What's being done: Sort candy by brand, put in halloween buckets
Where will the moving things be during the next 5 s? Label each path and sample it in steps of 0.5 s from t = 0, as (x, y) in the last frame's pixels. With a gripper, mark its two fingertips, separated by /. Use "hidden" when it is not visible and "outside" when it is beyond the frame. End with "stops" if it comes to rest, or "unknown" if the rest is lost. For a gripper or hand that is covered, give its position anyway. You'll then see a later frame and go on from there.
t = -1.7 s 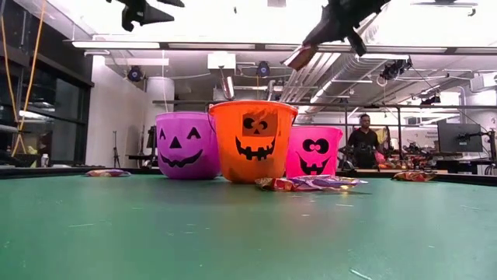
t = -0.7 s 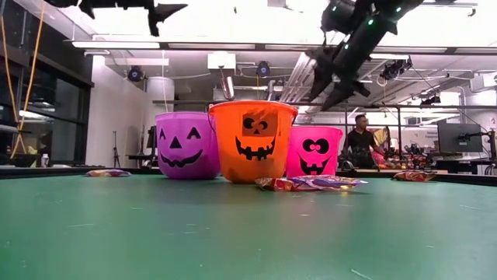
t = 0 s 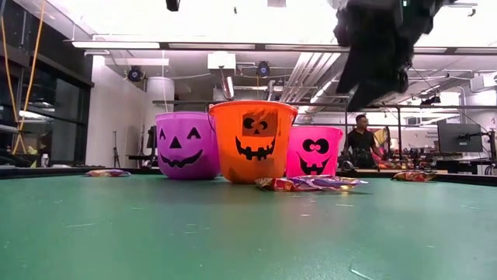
purple candy packet: (327, 183) (329, 183) (329, 96) (317, 80) hidden hidden hidden hidden hidden hidden hidden
orange candy packet: hidden hidden hidden hidden hidden hidden hidden hidden (389, 51) (321, 60) hidden
robot's right gripper: (337, 94)/(347, 112) (340, 191)/(346, 190) (345, 110)/(345, 110) (330, 80)/(331, 81) (313, 91)/(325, 99) outside/(442, 45) outside outside (372, 51)/(373, 52) (313, 79)/(315, 80) (302, 104)/(317, 109)

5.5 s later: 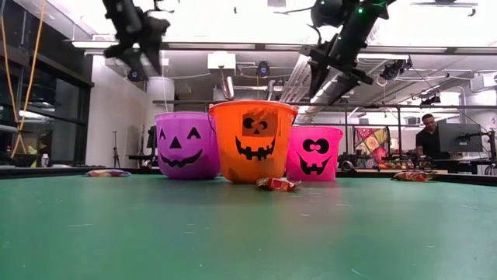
purple and orange candy packet: (108, 173) (108, 173) (108, 173) (108, 173) (107, 173) (105, 173) (104, 173) (104, 173) (103, 173) (101, 172) (115, 152)
purple pumpkin bucket: (189, 145) (189, 145) (189, 145) (189, 145) (195, 145) (204, 145) stops
orange pumpkin bucket: (253, 141) (253, 141) (253, 141) (253, 141) (260, 140) (273, 139) (277, 139) stops
robot's left gripper: (147, 81)/(160, 76) (115, 128)/(125, 131) (119, 141)/(123, 142) (107, 163)/(105, 167) (110, 168)/(108, 172) (105, 174)/(103, 176) (119, 136)/(119, 136) (109, 151)/(112, 153) (110, 168)/(121, 172) (111, 178)/(119, 181) (111, 177)/(112, 177)

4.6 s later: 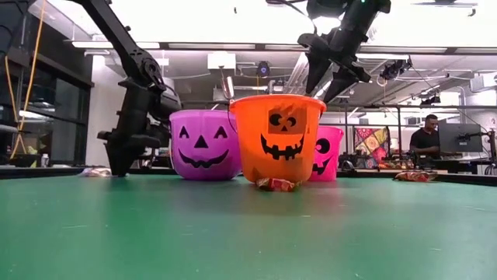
purple and orange candy packet: (100, 172) (119, 147) (137, 123) (192, 98) (256, 72) (294, 95) hidden hidden hidden hidden hidden
red and gold candy packet: (278, 184) (278, 184) (278, 184) (278, 184) (278, 184) (278, 184) (278, 184) (278, 184) (274, 185) (265, 185) (256, 186)
robot's left gripper: (110, 179)/(116, 181) (114, 169)/(114, 169) (132, 113)/(132, 113) (180, 62)/(180, 62) (252, 57)/(252, 57) (294, 80)/(295, 79) (287, 72)/(295, 62) (222, 21)/(228, 7) outside outside outside
robot's right gripper: (307, 94)/(324, 103) (308, 94)/(323, 103) (296, 87)/(311, 98) (280, 49)/(292, 65) (290, 6)/(299, 26) (291, 5)/(300, 25) (291, 5)/(300, 25) (333, 33)/(341, 56) (305, 128)/(318, 135) (278, 189)/(308, 191) (258, 188)/(284, 190)

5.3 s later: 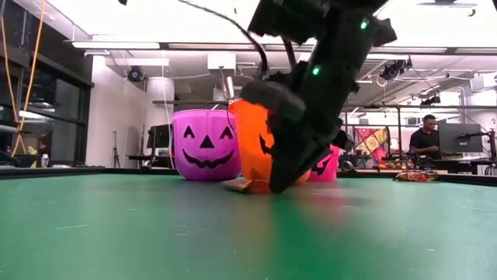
red and gold candy packet: (251, 186) (272, 155) (294, 123) (315, 92) hidden hidden hidden hidden hidden hidden hidden
robot's left gripper: outside outside outside outside outside (83, 49)/(60, 16) outside outside outside outside (200, 48)/(200, 48)
robot's right gripper: (274, 191)/(276, 192) (320, 88)/(320, 88) (334, 32)/(334, 32) (315, 95)/(315, 95) (305, 96)/(314, 99) (312, 77)/(325, 84) (315, 82)/(327, 87) (315, 82)/(327, 87) (317, 83)/(329, 87) (317, 83)/(329, 88) (303, 42)/(314, 53)

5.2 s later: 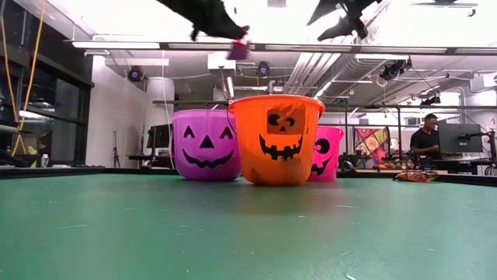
red and gold candy packet: (415, 177) (415, 177) (415, 177) (415, 177) (416, 177) (415, 173) (389, 145) (333, 89) hidden hidden hidden
robot's left gripper: (243, 37)/(243, 37) (296, 75)/(297, 75) (300, 82)/(310, 80) (276, 67)/(286, 61) outside outside outside outside outside (102, 17)/outside outside
robot's right gripper: (305, 27)/(316, 41) (307, 26)/(318, 40) (307, 26)/(319, 39) (344, 71)/(362, 75) (395, 160)/(417, 156) (404, 184)/(419, 178) (399, 149)/(400, 149) (317, 94)/(317, 94) (304, 98)/(319, 109) (300, 78)/(316, 97) (301, 78)/(315, 97)

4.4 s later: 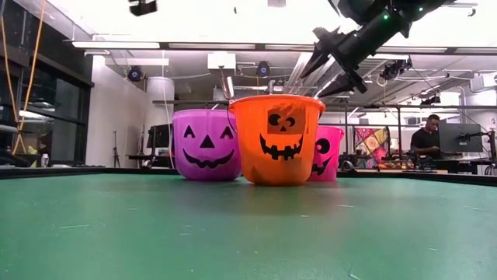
white and blue candy packet: hidden hidden hidden hidden hidden hidden (28, 184) (30, 184) (30, 184) (37, 182) (71, 180)
robot's left gripper: outside outside outside outside outside outside (57, 152)/(27, 149) (59, 131)/(71, 123) (68, 185)/(74, 183) (89, 170)/(89, 171) (141, 97)/(141, 97)
robot's right gripper: (301, 79)/(317, 97) (301, 79)/(316, 97) (301, 78)/(315, 97) (303, 81)/(317, 98) (304, 82)/(318, 100) stops

